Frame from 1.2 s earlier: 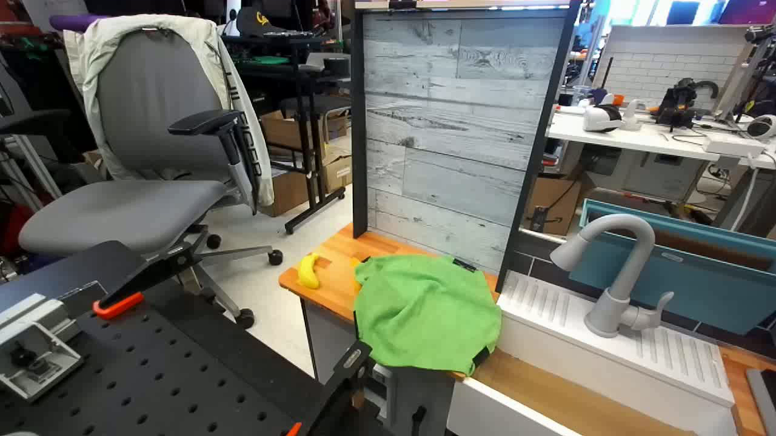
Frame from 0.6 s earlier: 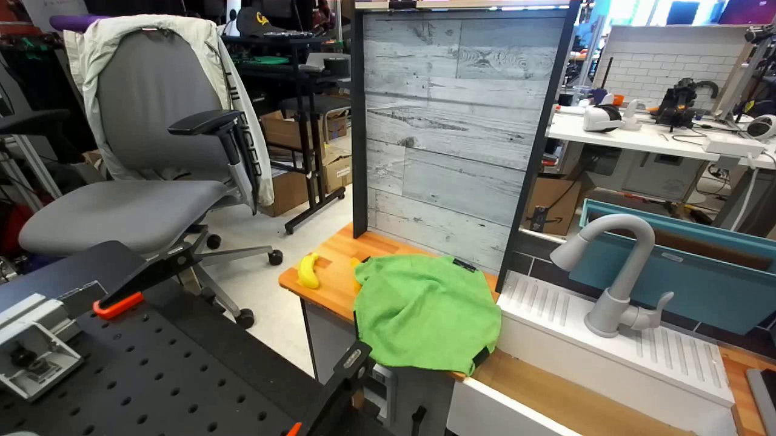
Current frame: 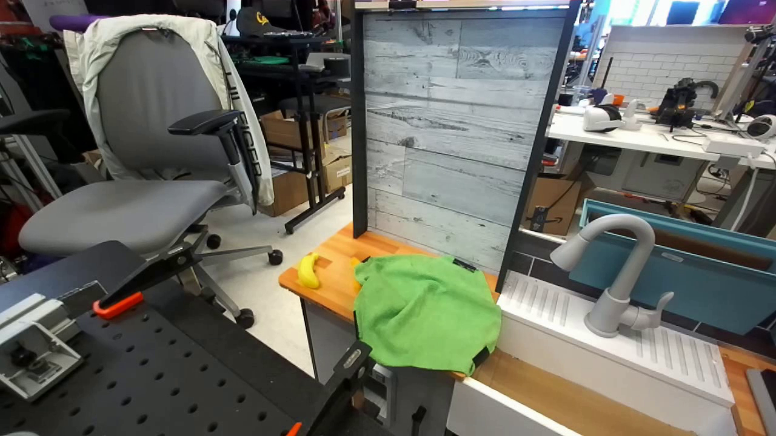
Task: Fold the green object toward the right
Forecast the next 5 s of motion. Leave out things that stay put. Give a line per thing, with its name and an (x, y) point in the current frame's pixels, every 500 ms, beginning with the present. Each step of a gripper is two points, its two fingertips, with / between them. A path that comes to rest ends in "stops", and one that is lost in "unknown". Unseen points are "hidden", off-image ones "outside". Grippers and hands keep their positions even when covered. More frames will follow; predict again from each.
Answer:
small orange toy: (360, 275) (360, 275) (360, 275) (360, 275) (360, 275) (360, 275) (360, 275) (360, 275) (359, 269) (358, 263) (359, 258)
gripper: outside/(203, 11) (328, 144)/(277, 135) (339, 163)/(292, 152) (346, 179)/(309, 160) (360, 217)/(332, 195) (386, 237)/(359, 218) (394, 260)/(367, 243) (376, 276)/(353, 264) (361, 272)/(353, 268) (358, 268)/(355, 267) (362, 255)/(360, 254)

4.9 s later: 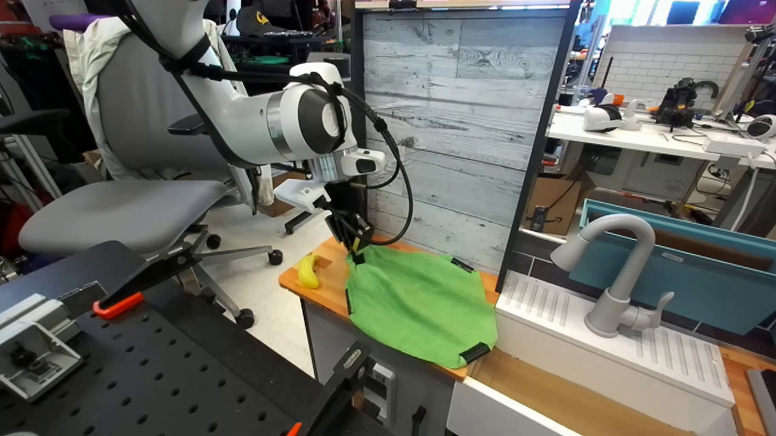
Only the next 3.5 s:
green cloth: (421, 305) (425, 300) (447, 310) (466, 327) stops
small orange toy: (359, 258) hidden hidden (458, 295) (464, 308) (466, 306) stops
gripper: (360, 262)/(357, 261) (375, 239)/(372, 237) (424, 257)/(420, 255) (468, 294)/(464, 291) (479, 314)/(458, 299) (489, 313)/(452, 289) (489, 309)/(453, 284) (485, 291)/(448, 262)

